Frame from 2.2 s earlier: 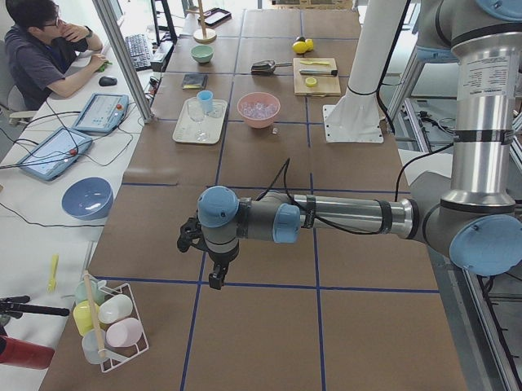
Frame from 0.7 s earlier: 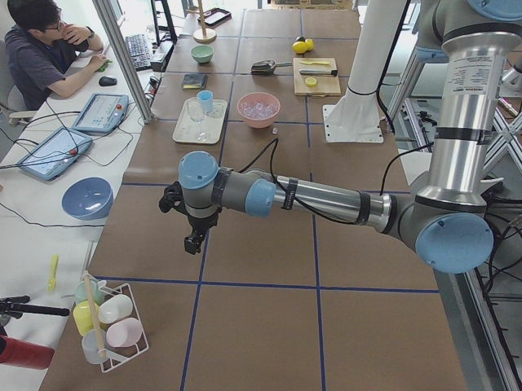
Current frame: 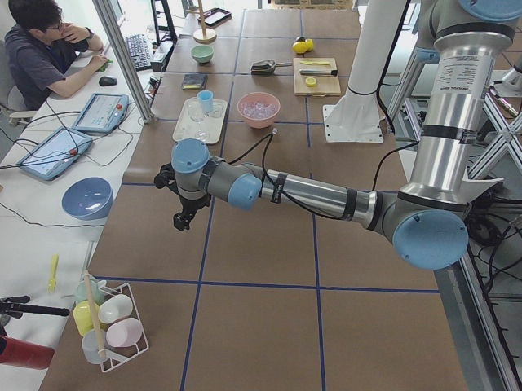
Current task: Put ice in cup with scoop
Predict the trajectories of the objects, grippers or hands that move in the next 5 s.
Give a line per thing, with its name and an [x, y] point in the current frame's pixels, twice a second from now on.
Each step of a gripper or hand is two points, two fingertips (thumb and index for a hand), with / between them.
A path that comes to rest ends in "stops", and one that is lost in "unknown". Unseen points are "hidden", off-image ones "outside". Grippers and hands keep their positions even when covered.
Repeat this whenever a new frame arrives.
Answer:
robot's left gripper: [186, 226]/[205, 205] [187, 194]/[209, 179] [210, 160]/[233, 155] [236, 145]/[257, 144] [249, 139]/[268, 139] [254, 130]/[272, 129] [254, 125]/[272, 124] stops
robot's right gripper: [271, 1]/outside [271, 1]/outside [271, 4]/outside [269, 16]/[266, 10] [268, 29]/[267, 22] [272, 38]/[272, 31] [277, 47]/[278, 39] [283, 58]/[285, 49] [288, 64]/[289, 55] [289, 67]/[290, 59] [289, 69]/[289, 61]

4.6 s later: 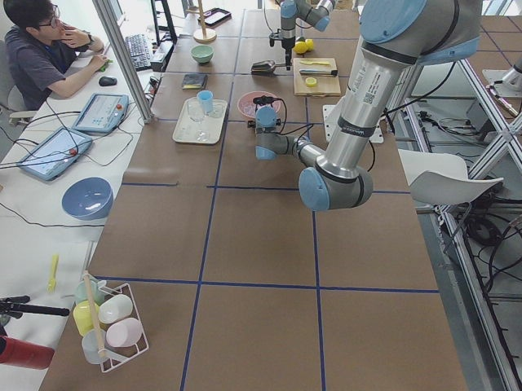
metal scoop: [268, 67] [268, 67] [268, 67] [268, 65] [268, 62] [268, 62] [270, 63] [271, 65] [269, 72] [268, 79] [267, 83]
robot's right gripper: [289, 68]/[289, 60] [289, 68]/[289, 62] [289, 68]/[289, 62] [288, 65]/[288, 63] [288, 59]/[287, 57] [289, 51]/[287, 49] [290, 49]/[288, 47] [293, 49]/[290, 46] [287, 50]/[284, 48] [285, 53]/[281, 51] [283, 56]/[280, 54]

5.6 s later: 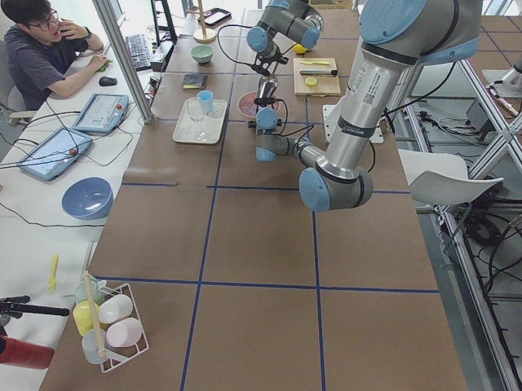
metal scoop: [267, 87] [265, 92] [264, 96] [263, 99] [265, 96] [264, 91] [259, 83] [244, 75] [228, 66] [217, 66] [215, 68]
clear ice cubes: [259, 109] [259, 108] [259, 107] [260, 106] [261, 101] [259, 95] [254, 87] [238, 78] [220, 69] [209, 70] [208, 74]
robot's right gripper: [283, 60]/[279, 58] [280, 70]/[276, 68] [278, 79]/[275, 77] [278, 83]/[275, 81] [280, 83]/[277, 81] [281, 80]/[277, 79] [278, 75]/[274, 73] [269, 63]/[266, 61] [254, 57]/[252, 55] [241, 57]/[239, 54] [240, 55]/[237, 52]

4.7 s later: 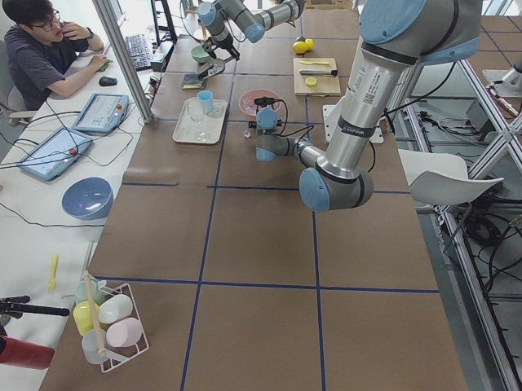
metal scoop: [213, 68] [217, 68] [220, 67] [221, 67] [220, 67] [220, 66] [219, 63] [220, 49] [238, 33] [248, 38] [258, 45]
robot's right gripper: [239, 57]/[237, 54] [242, 51]/[239, 49] [243, 46]/[240, 44] [242, 43]/[239, 41] [242, 43]/[239, 41] [242, 43]/[239, 41] [241, 42]/[239, 41] [245, 34]/[243, 32] [266, 27]/[264, 25] [279, 30]/[279, 28] [285, 41]/[285, 39]

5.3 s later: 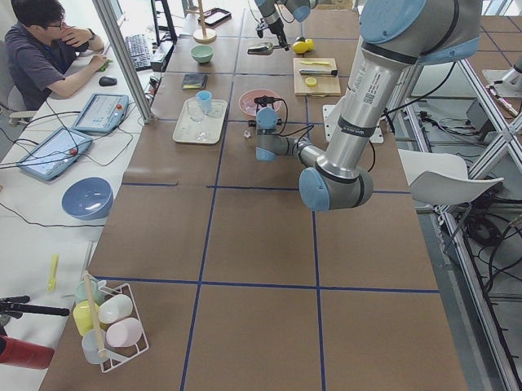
metal scoop: [263, 49] [266, 59] [267, 63] stops
hand on the left: [64, 37]/[62, 31] [71, 46]/[68, 41] [73, 49]/[70, 44] [72, 48]/[69, 43] [71, 47]/[69, 41] stops
robot's left gripper: [254, 123]/[273, 123] [254, 123]/[273, 123] [254, 123]/[273, 123] [255, 123]/[273, 123] [254, 124]/[273, 123] [254, 124]/[272, 124] [253, 125]/[272, 124] [242, 131]/[261, 130] [206, 152]/[227, 150] [173, 172]/[196, 164] [164, 222]/[185, 204]
robot's right gripper: [289, 48]/[289, 46] [290, 61]/[290, 59] [290, 65]/[290, 63] [289, 67]/[290, 61] [280, 62]/[281, 51] [264, 40]/[263, 30] [264, 13]/[261, 5] outside stops

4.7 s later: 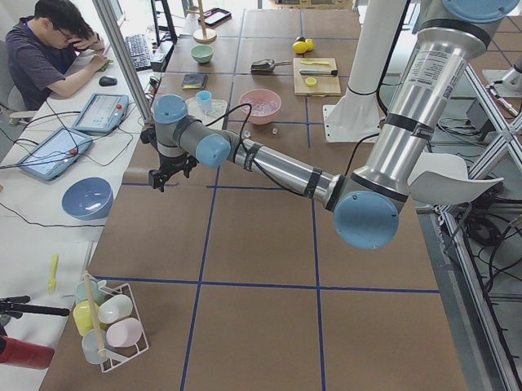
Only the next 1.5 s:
robot's left gripper: [162, 191]/[185, 178] [175, 249]/[194, 226] [205, 285]/[218, 257] [212, 292]/[224, 263]

